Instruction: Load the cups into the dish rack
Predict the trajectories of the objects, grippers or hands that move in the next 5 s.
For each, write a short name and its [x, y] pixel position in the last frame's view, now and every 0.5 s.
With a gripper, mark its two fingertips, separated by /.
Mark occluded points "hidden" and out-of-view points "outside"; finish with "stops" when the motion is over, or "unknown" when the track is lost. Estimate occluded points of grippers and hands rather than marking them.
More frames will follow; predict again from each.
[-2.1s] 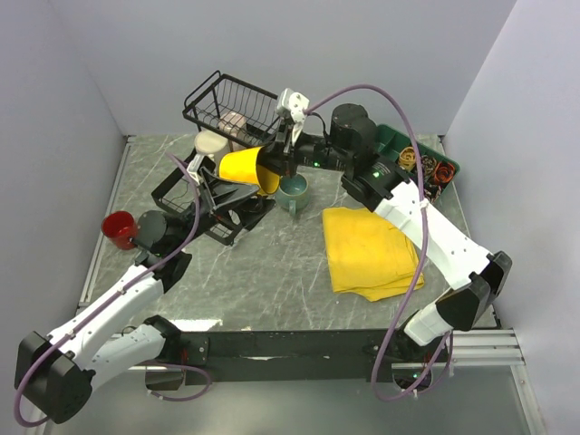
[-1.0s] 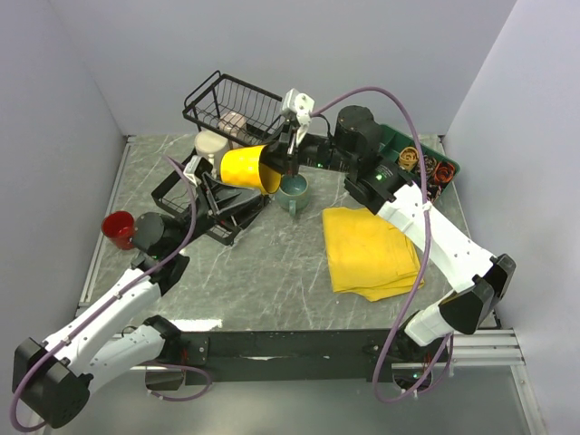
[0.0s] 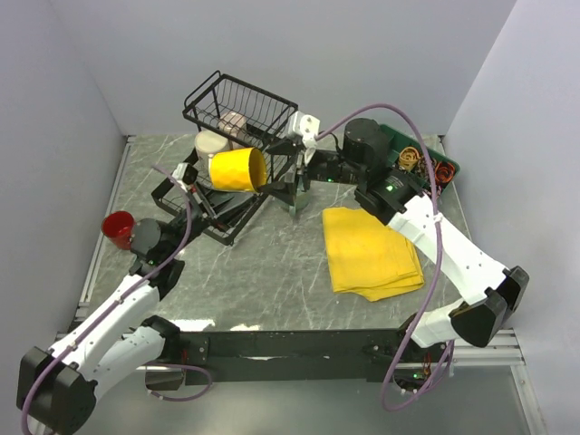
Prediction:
yellow mug: [237, 170] [213, 171] [203, 179] [190, 172] [190, 168] [191, 167] [192, 170] stops
robot's left gripper: [255, 195]/[253, 192] [233, 191]/[232, 189] [220, 200]/[221, 198] [201, 190]/[203, 188] [196, 195]/[198, 193] [200, 191]/[203, 190] [193, 191]/[204, 186] [187, 190]/[202, 183] [148, 200]/[175, 182] [138, 214]/[164, 194] [121, 214]/[144, 192]
robot's right gripper: [257, 187]/[265, 151] [305, 214]/[311, 178] [338, 252]/[345, 221] [345, 248]/[353, 217] [346, 247]/[355, 216] [349, 245]/[359, 215] [352, 244]/[361, 215] [356, 242]/[366, 213] [363, 238]/[375, 211] [367, 233]/[380, 210] [369, 230]/[384, 209]

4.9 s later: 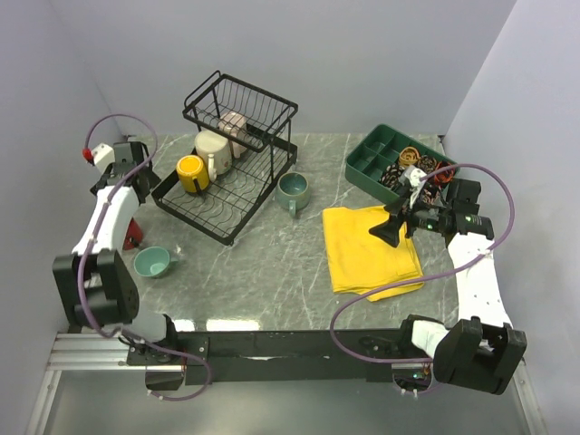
red mug: [122, 230] [122, 230] [122, 230] [122, 230] [125, 228] [127, 220] [131, 196] [214, 189] [261, 208] [286, 218] [289, 221]
robot's left gripper: [122, 209]/[145, 187] [108, 229]/[128, 203] [109, 246]/[121, 219] [107, 253]/[117, 231] [114, 247]/[119, 234] [116, 238]/[118, 235] [112, 204]/[114, 201] [198, 192]/[200, 191] [246, 219]/[249, 218] [269, 221]/[272, 220] [272, 224]/[274, 223]
robot's right gripper: [369, 230]/[384, 208] [366, 238]/[380, 218] [364, 243]/[377, 220] [364, 246]/[375, 223] [364, 246]/[375, 223] [364, 247]/[375, 224] [365, 247]/[377, 222] [343, 215]/[358, 185] [294, 195]/[321, 176] [290, 211]/[319, 196] [291, 220]/[312, 209]

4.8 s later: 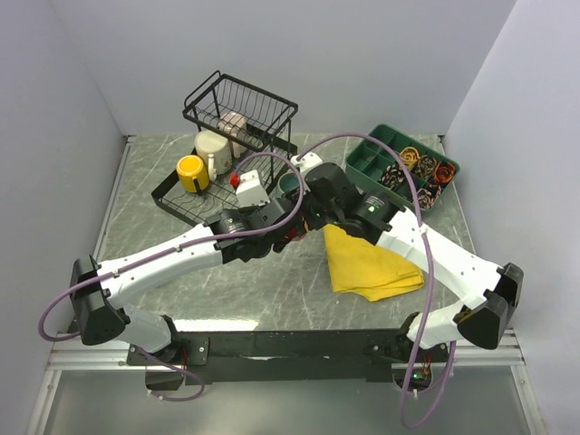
red mug: [288, 221] [290, 222] [299, 217] [326, 194] [335, 181] [328, 184] [324, 180] [324, 176] [299, 174] [248, 182] [233, 189]
robot's left gripper: [271, 225]/[274, 224] [275, 223]/[278, 222] [276, 222]/[289, 216] [284, 228]/[307, 220] [321, 227]/[327, 234] [333, 217]/[324, 228] [342, 216]/[335, 218] [342, 211]/[339, 211] [322, 208]/[321, 208] [269, 209]/[268, 208] [241, 219]/[243, 217]
robot's right gripper: [292, 221]/[315, 208] [301, 212]/[304, 210] [306, 211]/[310, 209] [328, 196]/[331, 194] [345, 157]/[348, 154] [329, 165]/[330, 161] [328, 156]/[329, 152] [331, 150]/[333, 146] [322, 179]/[338, 147] [331, 205]/[348, 170] [341, 245]/[354, 222]

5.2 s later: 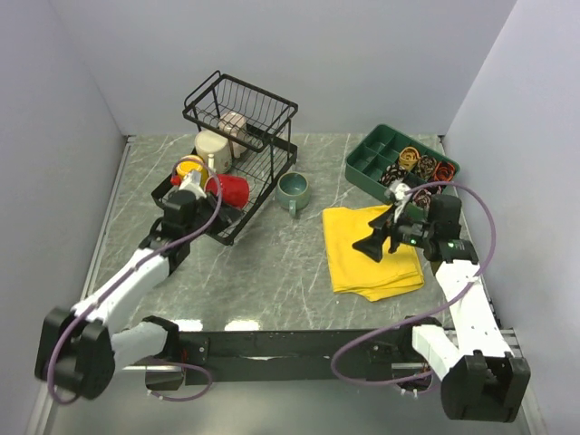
red mug: [227, 191] [228, 174] [234, 169] [239, 167] [242, 164] stops
robot's left gripper: [240, 214]/[242, 213] [237, 195]/[240, 194] [241, 189]/[245, 187] [246, 186]/[249, 185] [246, 183]/[255, 178] [243, 182]/[258, 175] [236, 191]/[253, 185] [228, 188]/[247, 183] [203, 189]/[233, 183] [190, 222]/[215, 215] [193, 236]/[213, 227]
robot's right gripper: [352, 244]/[367, 224] [360, 238]/[376, 215] [360, 238]/[376, 216] [360, 238]/[377, 216] [361, 239]/[377, 216] [361, 239]/[377, 217] [361, 239]/[378, 217] [362, 239]/[379, 217] [362, 239]/[379, 219] [322, 203]/[340, 188] [295, 176]/[320, 172]

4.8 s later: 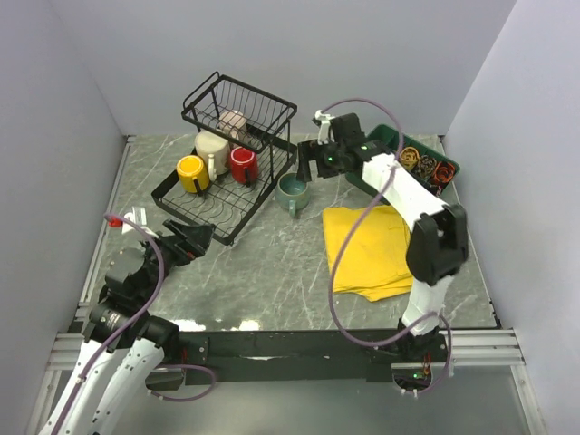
speckled green mug: [293, 192] [293, 192] [293, 191] [302, 190] [329, 143] [320, 140] [321, 140] [322, 141] [295, 150] [244, 168] [220, 188]
robot's left gripper: [192, 233]/[213, 225] [194, 236]/[213, 226] [203, 236]/[219, 226] [227, 235]/[233, 225] [268, 206]/[263, 200] [312, 190]/[304, 189] [336, 179]/[331, 177] [342, 179]/[341, 178] [317, 185]/[316, 184] [266, 199]/[266, 197] [233, 214]/[235, 210]
robot's right gripper: [298, 178]/[323, 173] [297, 185]/[314, 182] [303, 187]/[308, 186] [313, 196]/[316, 195] [343, 132]/[346, 131] [327, 127]/[328, 126] [326, 132]/[328, 130] [330, 128]/[332, 127] [322, 146]/[337, 131] [330, 192]/[345, 167] [345, 246]/[354, 226]

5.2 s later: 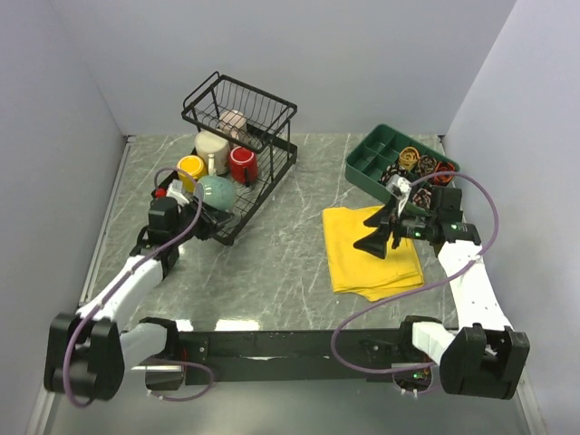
red mug: [244, 165] [244, 165] [244, 165] [244, 165] [247, 161] [252, 157] stops
speckled green mug: [216, 195] [217, 181] [224, 185] [228, 183] [232, 180] [236, 177] stops
robot's left gripper: [230, 218]/[233, 215] [228, 204]/[232, 200] [235, 210]/[239, 207] [235, 208]/[240, 206] [240, 203]/[245, 201] [240, 197]/[252, 192] [234, 198]/[253, 191] [201, 208]/[228, 196] [161, 248]/[181, 223] [152, 262]/[161, 234] [152, 262]/[155, 245]
robot's right gripper: [353, 244]/[363, 223] [359, 242]/[369, 221] [360, 242]/[370, 221] [361, 242]/[371, 221] [362, 241]/[372, 221] stops

